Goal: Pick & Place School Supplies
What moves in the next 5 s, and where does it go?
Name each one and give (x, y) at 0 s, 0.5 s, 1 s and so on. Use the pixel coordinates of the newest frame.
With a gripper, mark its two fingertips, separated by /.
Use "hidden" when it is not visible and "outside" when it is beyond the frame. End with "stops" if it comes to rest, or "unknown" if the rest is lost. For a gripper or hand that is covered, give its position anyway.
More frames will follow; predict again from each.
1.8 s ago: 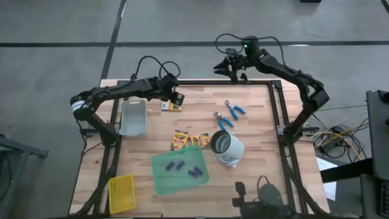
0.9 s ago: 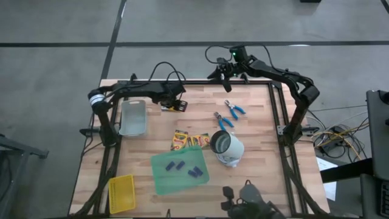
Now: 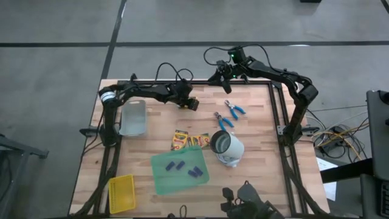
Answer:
yellow crayon box with barcode label: (188, 103) (193, 103) (196, 103) stops
robot's left gripper: (190, 104)/(194, 106) (197, 103)/(201, 105) (201, 100)/(205, 101) (184, 93)/(190, 94) (182, 99)/(188, 99) stops
robot's right gripper: (208, 85)/(207, 82) (208, 86)/(208, 83) (208, 87)/(207, 84) (205, 95)/(205, 93) (203, 99)/(203, 96) (203, 97)/(203, 95) (201, 96)/(202, 94) (204, 96)/(203, 94) (201, 96)/(201, 94) (201, 93)/(200, 92) (203, 96)/(203, 95)

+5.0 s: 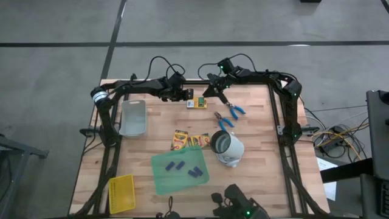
robot's right gripper: (203, 96)/(203, 95) (208, 90)/(208, 89) (210, 89)/(209, 88) (208, 87)/(207, 85) (201, 97)/(201, 96) (195, 99)/(195, 98) (194, 100)/(194, 99) (195, 101)/(194, 100) (198, 95)/(197, 94) (200, 97)/(200, 96) (200, 94)/(200, 92)

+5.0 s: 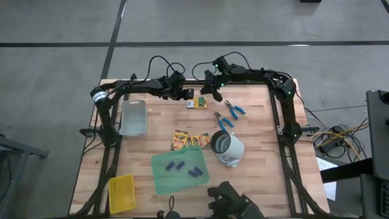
robot's left gripper: (184, 96)/(189, 96) (184, 96)/(189, 96) (184, 96)/(189, 96) (184, 97)/(189, 97) (184, 97)/(189, 97) (186, 99)/(191, 99) (191, 100)/(196, 100) (189, 100)/(194, 100) (193, 101)/(197, 102) stops
robot's right gripper: (200, 94)/(200, 92) (205, 99)/(205, 97) (201, 101)/(202, 99) (201, 101)/(201, 100) (203, 99)/(203, 98) (207, 101)/(207, 100) stops

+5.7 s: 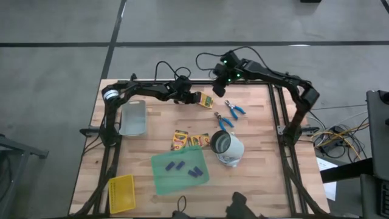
yellow crayon box with barcode label: (203, 99) (203, 92) (200, 87) (187, 87) (174, 88) (157, 94) (134, 110) (129, 116) (136, 119) (138, 122) (138, 123)
robot's left gripper: (197, 100)/(199, 100) (197, 95)/(198, 95) (197, 85)/(198, 85) (183, 77)/(184, 78) (171, 86)/(172, 87) (153, 95)/(154, 95) (128, 110)/(129, 110) (126, 113)/(127, 113) (134, 117)/(135, 117) (136, 120)/(138, 120) (135, 121)/(139, 121)
robot's right gripper: (212, 85)/(213, 84) (214, 84)/(215, 83) (211, 88)/(211, 87) (214, 85)/(215, 84) (229, 86)/(230, 84) (234, 85)/(235, 83) stops

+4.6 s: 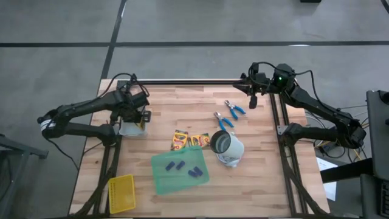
robot's left gripper: (135, 120)/(138, 121) (134, 121)/(139, 121) (128, 122)/(134, 124) (128, 122)/(134, 124) (143, 113)/(148, 114) (165, 104)/(167, 108) (177, 118)/(178, 123) (175, 126)/(175, 131) (181, 130)/(180, 135) (179, 136)/(178, 140) (180, 127)/(180, 131)

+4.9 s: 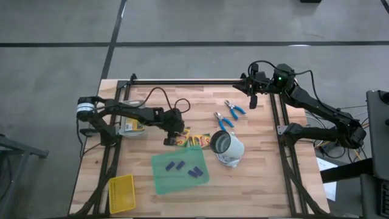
yellow and red crayon box: (182, 136) (185, 124) (188, 114) (188, 106) stops
robot's left gripper: (181, 129)/(180, 134) (182, 118)/(182, 122) (185, 108)/(186, 112) (186, 95)/(188, 99) (192, 83)/(195, 86) (187, 85)/(189, 86) (179, 97)/(182, 98) (182, 95)/(184, 97) (180, 95)/(182, 95) (178, 98)/(180, 98) (176, 96)/(178, 96)
robot's right gripper: (233, 85)/(233, 83) (233, 85)/(233, 83) (233, 89)/(233, 87) (233, 93)/(233, 91) (222, 89)/(222, 87) (207, 89)/(206, 87) (202, 91)/(202, 90) (198, 95)/(198, 94) (193, 96)/(192, 95) (191, 94)/(191, 93) (188, 97)/(188, 95)

